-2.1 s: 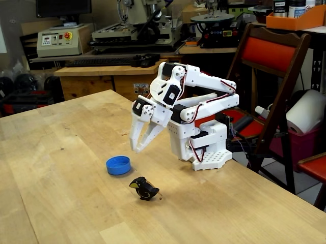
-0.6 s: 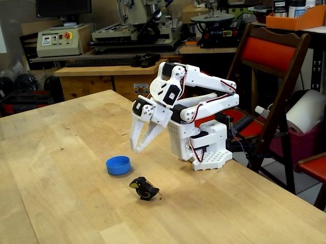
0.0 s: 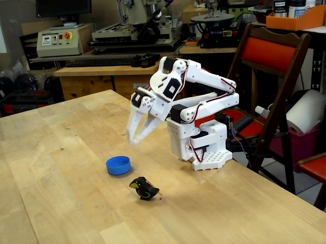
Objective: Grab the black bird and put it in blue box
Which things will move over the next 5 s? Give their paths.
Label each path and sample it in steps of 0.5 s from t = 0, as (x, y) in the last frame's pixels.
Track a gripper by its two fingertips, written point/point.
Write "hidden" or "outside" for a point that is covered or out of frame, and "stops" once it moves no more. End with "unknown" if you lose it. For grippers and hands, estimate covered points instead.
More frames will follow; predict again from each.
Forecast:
white robot gripper: (129, 143)/(133, 145) (113, 130)/(117, 131) (102, 135)/(107, 137) (105, 148)/(118, 149) (108, 156)/(143, 153) (123, 170)/(154, 158) (125, 177)/(155, 162) (121, 180)/(152, 165) (122, 172)/(154, 160) (122, 173)/(155, 163) (123, 176)/(154, 169)

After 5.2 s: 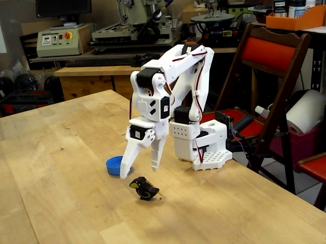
white robot gripper: (123, 178)/(154, 171) (126, 185)/(157, 174) (129, 191)/(159, 176) (122, 192)/(153, 178) (117, 193)/(149, 180) (120, 195)/(152, 181) (124, 198)/(155, 181) (126, 201)/(157, 182) (125, 206)/(156, 187) (122, 207)/(154, 189) (130, 205)/(154, 189)

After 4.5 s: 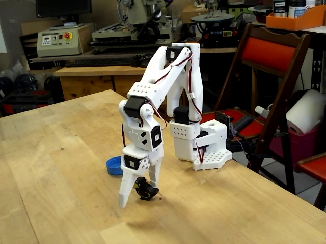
black bird figurine: (145, 189) (145, 189) (145, 189) (147, 187) (147, 187) (138, 185) (118, 175) (98, 157) (94, 146) (96, 138) (104, 135)
white robot gripper: (122, 207)/(154, 189) (130, 205)/(154, 189) (138, 203)/(154, 189) (146, 197)/(154, 189) (147, 195)/(154, 189) (137, 193)/(145, 187) (116, 182)/(125, 178) (93, 164)/(104, 162) (88, 152)/(99, 152) (91, 144)/(102, 145) (98, 140)/(108, 141)

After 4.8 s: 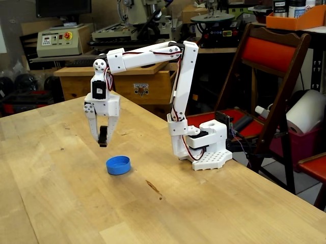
black bird figurine: (103, 136) (105, 132) (106, 128) (111, 133) (115, 141) (112, 144) (123, 151) (124, 152) (119, 152) (115, 152) (116, 157)
white robot gripper: (97, 142)/(108, 143) (99, 138)/(109, 139) (100, 134)/(111, 135) (105, 138)/(116, 140) (109, 147)/(120, 148) (106, 149)/(116, 151) (118, 158)/(128, 157) (118, 158)/(129, 158) (113, 158)/(124, 159) (110, 158)/(120, 160) (101, 157)/(119, 160)

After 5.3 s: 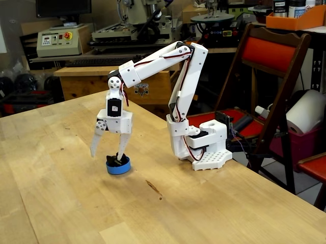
white robot gripper: (93, 157)/(119, 160) (82, 142)/(112, 151) (93, 135)/(124, 143) (103, 133)/(125, 139) (131, 148)/(137, 150) (127, 137)/(132, 140) (132, 146)/(137, 148) (139, 157)/(144, 158) (138, 164)/(143, 166) (140, 169)/(145, 171) (140, 169)/(145, 171)

